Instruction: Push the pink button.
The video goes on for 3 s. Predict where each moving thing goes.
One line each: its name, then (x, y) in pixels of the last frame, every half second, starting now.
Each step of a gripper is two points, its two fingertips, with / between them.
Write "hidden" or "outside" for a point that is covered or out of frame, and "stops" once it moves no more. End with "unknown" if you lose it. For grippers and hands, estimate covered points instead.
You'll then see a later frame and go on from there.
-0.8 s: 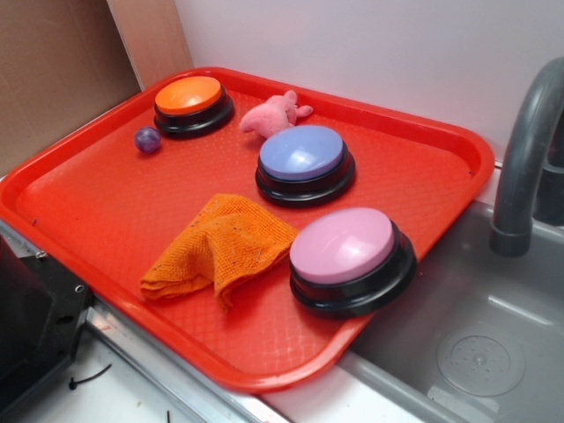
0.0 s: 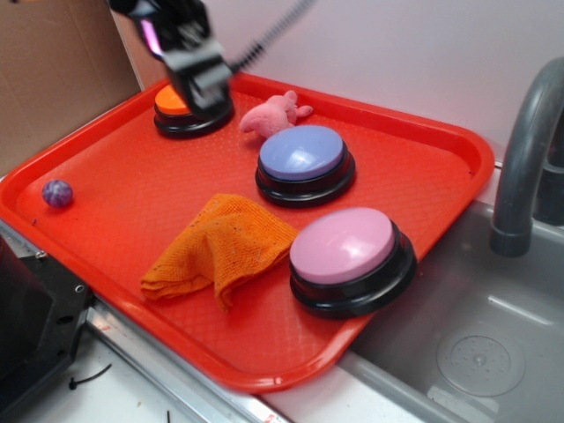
purple marble: (57, 194) (60, 205) (62, 215) (59, 219) (53, 219) stops
robot's right gripper: (182, 68)/(211, 110) (308, 190)/(306, 260) (340, 217)/(337, 283) (325, 214)/(321, 277) (304, 145)/(304, 202) (271, 120)/(273, 173) (246, 96)/(249, 147)

